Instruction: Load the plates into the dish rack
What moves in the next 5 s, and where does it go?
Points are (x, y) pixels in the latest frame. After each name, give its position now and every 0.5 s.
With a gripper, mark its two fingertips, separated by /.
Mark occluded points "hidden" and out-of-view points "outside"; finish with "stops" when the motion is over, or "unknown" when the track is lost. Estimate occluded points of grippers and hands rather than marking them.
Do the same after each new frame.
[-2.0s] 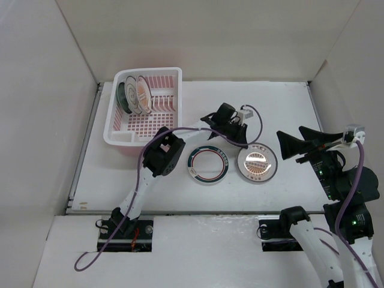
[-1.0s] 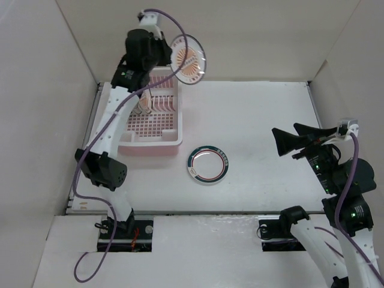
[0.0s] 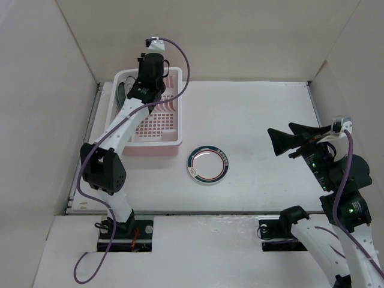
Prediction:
robot's left gripper: (142, 68)/(143, 68) (145, 71)/(145, 72) (147, 74)/(148, 74) (147, 82)/(148, 82) (148, 86)/(149, 86) (146, 91)/(149, 92) (144, 90)/(155, 93) (145, 72)/(169, 75) (130, 93)/(157, 94) (140, 108)/(164, 113) (138, 110)/(162, 116)
robot's right gripper: (270, 127)/(289, 122) (268, 127)/(287, 122) (266, 128)/(286, 122) (265, 128)/(284, 122) (264, 128)/(283, 122) (265, 129)/(284, 123) (265, 130)/(284, 123) (258, 127)/(276, 122) (230, 155)/(244, 155) (219, 159)/(231, 160) (218, 158)/(223, 159)

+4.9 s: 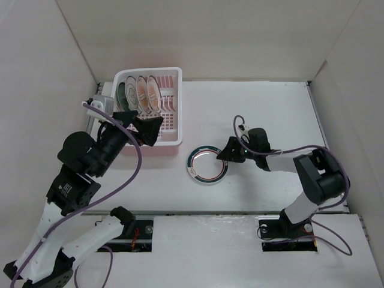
green-rimmed white plate: (208, 164) (203, 166) (213, 141) (216, 135) (216, 137) (217, 131) (195, 85) hidden hidden hidden hidden
robot's left gripper: (138, 110)/(162, 116) (139, 111)/(164, 117) (160, 116)/(182, 120) (182, 123)/(201, 128) (195, 126)/(198, 126) (201, 126)/(202, 126) (167, 72)/(168, 72) (149, 67)/(150, 67) (153, 74)/(154, 74) (157, 80)/(158, 80) (158, 85)/(159, 85)
robot's right gripper: (217, 157)/(224, 159) (221, 160)/(221, 160) (229, 143)/(229, 143) (237, 126)/(237, 126) (235, 130)/(235, 130) (230, 133)/(240, 128) (233, 128)/(245, 124) (231, 129)/(244, 124) (229, 131)/(242, 126) stops

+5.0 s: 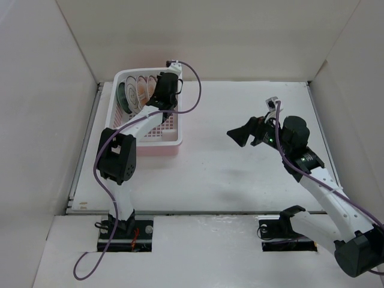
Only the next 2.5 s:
robot's left gripper: (158, 85)/(159, 85) (156, 88)/(164, 90) (151, 78)/(172, 82) (130, 89)/(157, 83) (112, 134)/(136, 128) (112, 142)/(136, 137)
robot's right gripper: (227, 132)/(241, 127) (228, 132)/(241, 127) (228, 132)/(241, 127) (232, 130)/(248, 126) (242, 131)/(262, 126) (252, 128)/(273, 125)

